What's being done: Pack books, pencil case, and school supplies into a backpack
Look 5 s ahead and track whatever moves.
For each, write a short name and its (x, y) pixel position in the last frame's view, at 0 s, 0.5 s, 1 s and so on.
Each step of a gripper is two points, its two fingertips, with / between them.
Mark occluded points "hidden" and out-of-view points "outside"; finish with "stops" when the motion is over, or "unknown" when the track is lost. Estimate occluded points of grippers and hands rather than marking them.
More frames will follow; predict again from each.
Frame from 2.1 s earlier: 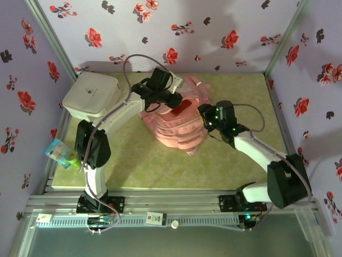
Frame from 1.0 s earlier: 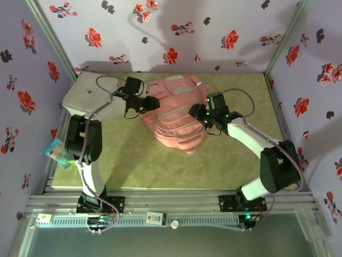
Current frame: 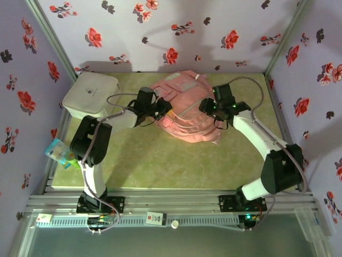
pink backpack: (186, 107) (189, 106) (190, 106) (190, 106) (190, 107) (191, 107) (191, 107) (187, 108) (180, 110) (173, 112) (173, 112)
left gripper: (173, 114)/(170, 111) (177, 116)/(175, 113) (177, 116)/(175, 114) (177, 116)/(175, 114) (178, 116)/(175, 114) (178, 117)/(176, 114) (177, 117)/(175, 115) (172, 117)/(170, 115) (163, 117)/(160, 115) (153, 117)/(151, 115) (153, 118)/(151, 115)
right gripper: (204, 112)/(212, 107) (181, 124)/(189, 115) (176, 123)/(180, 116) (175, 122)/(178, 118) (186, 128)/(188, 125) (192, 131)/(194, 128) (197, 129)/(198, 126) (196, 127)/(197, 125) (183, 127)/(184, 124) (171, 127)/(172, 124) (180, 126)/(181, 123)

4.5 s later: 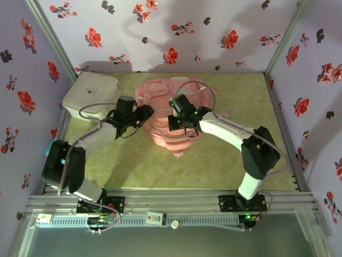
pink backpack: (173, 112) (173, 112) (173, 112) (169, 111) (164, 109) (164, 109) (167, 110) (172, 110) (177, 109) (181, 106) (183, 105)
left gripper: (153, 117)/(151, 115) (153, 118)/(151, 115) (153, 118)/(151, 116) (150, 118)/(147, 115) (145, 117)/(143, 114) (147, 118)/(143, 117) (150, 119)/(148, 116) (163, 118)/(161, 115) (154, 114)/(146, 112) (140, 110)/(123, 107) (130, 112)/(110, 109)
right gripper: (170, 127)/(172, 124) (179, 126)/(180, 123) (187, 125)/(189, 123) (179, 127)/(180, 124) (167, 129)/(168, 126) (168, 131)/(169, 127) (179, 127)/(180, 124) (192, 120)/(193, 117) (208, 115)/(221, 115) (224, 110)/(251, 113) (229, 110)/(261, 115)

